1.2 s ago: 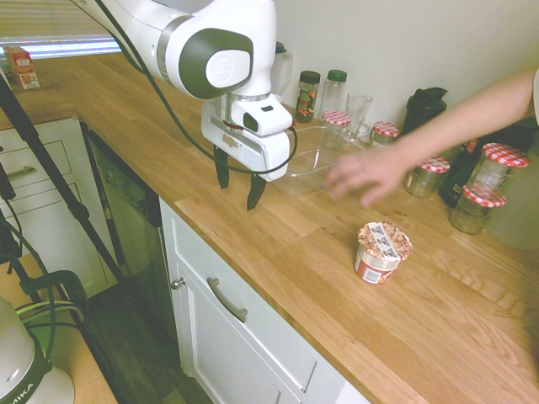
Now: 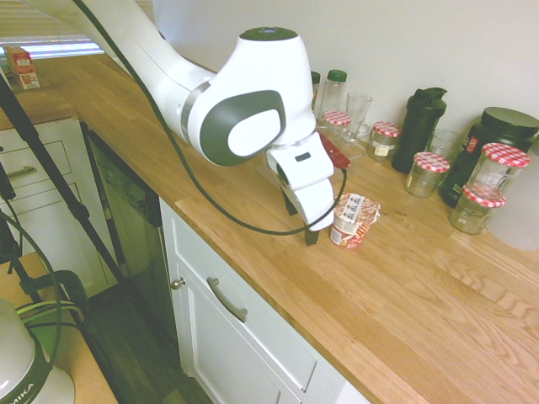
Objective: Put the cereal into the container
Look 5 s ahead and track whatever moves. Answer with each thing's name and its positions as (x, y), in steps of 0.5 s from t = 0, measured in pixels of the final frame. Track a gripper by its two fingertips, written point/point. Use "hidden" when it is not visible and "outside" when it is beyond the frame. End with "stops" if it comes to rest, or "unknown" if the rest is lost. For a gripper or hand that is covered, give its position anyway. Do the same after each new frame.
small cereal cup: (354, 221) (361, 222) (368, 224) (372, 224) (374, 221) (372, 204) (346, 143) (333, 148) (319, 152) (310, 155) (309, 157)
gripper: (311, 240)/(293, 211) (335, 239)/(318, 211) (361, 239)/(344, 211) (371, 232)/(351, 207) (374, 229)/(354, 203) (375, 211)/(363, 194) (336, 139)/(327, 128) (311, 129)/(302, 121) (308, 142)/(300, 135) (310, 153)/(301, 146) (307, 156)/(297, 147)

